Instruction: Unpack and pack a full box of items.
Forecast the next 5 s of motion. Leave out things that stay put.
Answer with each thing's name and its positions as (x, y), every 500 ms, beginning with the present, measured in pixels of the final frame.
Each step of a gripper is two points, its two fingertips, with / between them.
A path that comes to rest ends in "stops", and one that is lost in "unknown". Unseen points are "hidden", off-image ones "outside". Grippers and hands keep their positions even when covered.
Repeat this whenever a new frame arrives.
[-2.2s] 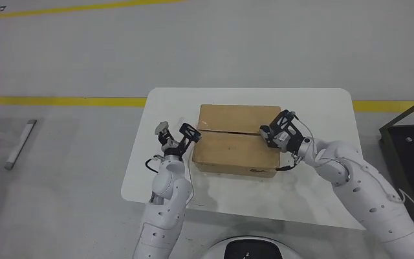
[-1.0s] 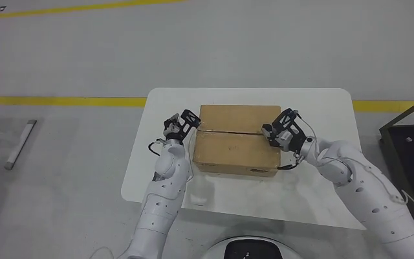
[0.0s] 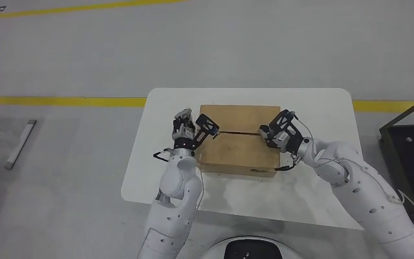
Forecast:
robot's left gripper: (184, 109)/(187, 111) (197, 104)/(211, 120) (210, 105)/(224, 132) (222, 106)/(236, 136) (239, 105)/(251, 138) (236, 103)/(254, 137) (178, 111)/(212, 134) (164, 117)/(200, 136) (164, 117)/(200, 136) (138, 124)/(178, 135) (141, 125)/(180, 135)
robot's right gripper: (258, 130)/(259, 130) (259, 128)/(260, 127) (269, 125)/(269, 125) (264, 126)/(264, 126) (277, 119)/(277, 119) (291, 113)/(291, 113) (267, 129)/(276, 116) (244, 151)/(249, 134) (243, 163)/(255, 122) (235, 161)/(241, 130) (227, 161)/(229, 138)

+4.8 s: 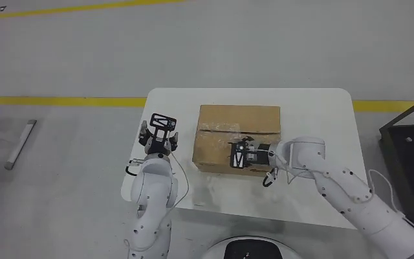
robot's left gripper: (140, 125)/(179, 135) (142, 124)/(181, 135) (142, 124)/(181, 135) (142, 123)/(181, 134) (147, 120)/(185, 133) (153, 118)/(191, 133) stops
robot's right gripper: (229, 159)/(231, 139) (224, 159)/(225, 135) (223, 153)/(223, 137) (219, 138)/(219, 137) (233, 132)/(233, 131) (249, 132)/(249, 132) (252, 128)/(253, 128) (270, 128)/(270, 128) (268, 131)/(268, 131) (271, 133)/(271, 133) (275, 130)/(276, 130)

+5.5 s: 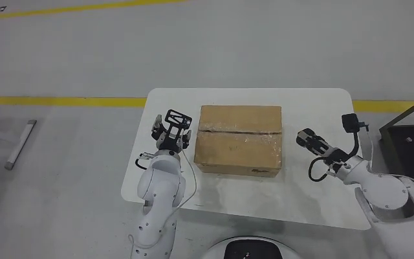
robot's left gripper: (154, 118)/(192, 133) (154, 118)/(192, 133) (154, 118)/(192, 133) (158, 114)/(196, 130) (210, 105)/(217, 110) (220, 119)/(220, 120) (219, 124)/(219, 124) (209, 111)/(223, 123) (201, 115)/(215, 126) (209, 117)/(217, 123) (211, 124)/(212, 124)
robot's right gripper: (297, 133)/(298, 133) (267, 134)/(287, 135) (259, 129)/(279, 129) (274, 120)/(286, 122) (290, 129)/(291, 129) (290, 134)/(290, 134) (289, 134)/(289, 134) (291, 133)/(291, 133) (289, 134)/(289, 134) stops

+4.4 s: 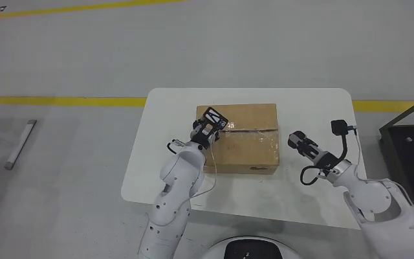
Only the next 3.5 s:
robot's left gripper: (206, 112)/(221, 124) (211, 124)/(211, 125) (191, 107)/(214, 122) (148, 118)/(188, 130) (135, 123)/(176, 131) (143, 119)/(183, 129) (147, 118)/(186, 129) (149, 117)/(188, 129)
robot's right gripper: (288, 135)/(289, 136) (286, 135)/(286, 135) (276, 129)/(276, 129) (227, 128)/(227, 128) (211, 128)/(212, 128) (231, 125)/(232, 125) (258, 122)/(258, 122) (294, 117)/(295, 117)

